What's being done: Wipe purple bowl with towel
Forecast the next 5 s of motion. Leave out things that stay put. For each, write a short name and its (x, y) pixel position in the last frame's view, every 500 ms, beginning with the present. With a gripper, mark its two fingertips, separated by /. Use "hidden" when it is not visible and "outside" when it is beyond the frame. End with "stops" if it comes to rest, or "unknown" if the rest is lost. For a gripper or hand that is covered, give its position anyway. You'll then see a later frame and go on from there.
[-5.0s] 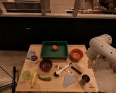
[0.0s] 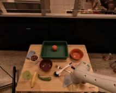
gray-blue triangular towel: (69, 80) (69, 80) (69, 80) (69, 80) (69, 80) (69, 80) (68, 80) (68, 80) (67, 80) stops
robot's right gripper: (74, 90)/(71, 75) (74, 91)/(71, 76) (74, 92)/(71, 77) (75, 92)/(72, 78) (74, 91)/(71, 77) (72, 90)/(69, 75) (71, 87)/(67, 74) (70, 87)/(66, 73) (69, 87)/(66, 74) (69, 83)/(67, 78) (68, 81)/(68, 80)

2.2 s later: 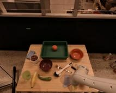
gray-blue triangular towel: (69, 80) (69, 80) (68, 80) (68, 80) (67, 80) (67, 79) (66, 79) (65, 78) (63, 77) (62, 76) (60, 75)
robot's right gripper: (73, 91)/(70, 76) (72, 89)/(68, 75) (70, 87)/(67, 73) (70, 87)/(66, 73) (69, 86)/(66, 76) (68, 81)/(68, 80) (68, 81)/(68, 80) (68, 80)/(68, 79) (68, 80)/(67, 76) (68, 79)/(67, 75) (66, 76)/(65, 74)

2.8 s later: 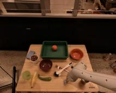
gray-blue triangular towel: (67, 79) (65, 78) (64, 78) (62, 77) (61, 76) (59, 75) (58, 74) (56, 73) (54, 72) (53, 71) (51, 71)
robot's right gripper: (68, 81)/(68, 80) (68, 81)/(68, 80) (69, 81)/(67, 77) (68, 79)/(67, 75) (66, 76)/(66, 74) (64, 74)/(63, 72) (62, 73)/(62, 71) (61, 72)/(60, 70) (58, 71)/(57, 69) (56, 71)/(55, 69) (53, 70)/(52, 69)

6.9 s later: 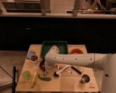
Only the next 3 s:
gray-blue triangular towel: (47, 71) (46, 69) (45, 68) (45, 67) (44, 67) (45, 67) (46, 65)
robot's right gripper: (48, 72)/(47, 71) (48, 70)/(46, 69) (47, 68)/(46, 66) (46, 68)/(45, 66) (46, 68)/(45, 66) (47, 68)/(46, 66) (48, 65)/(47, 64)

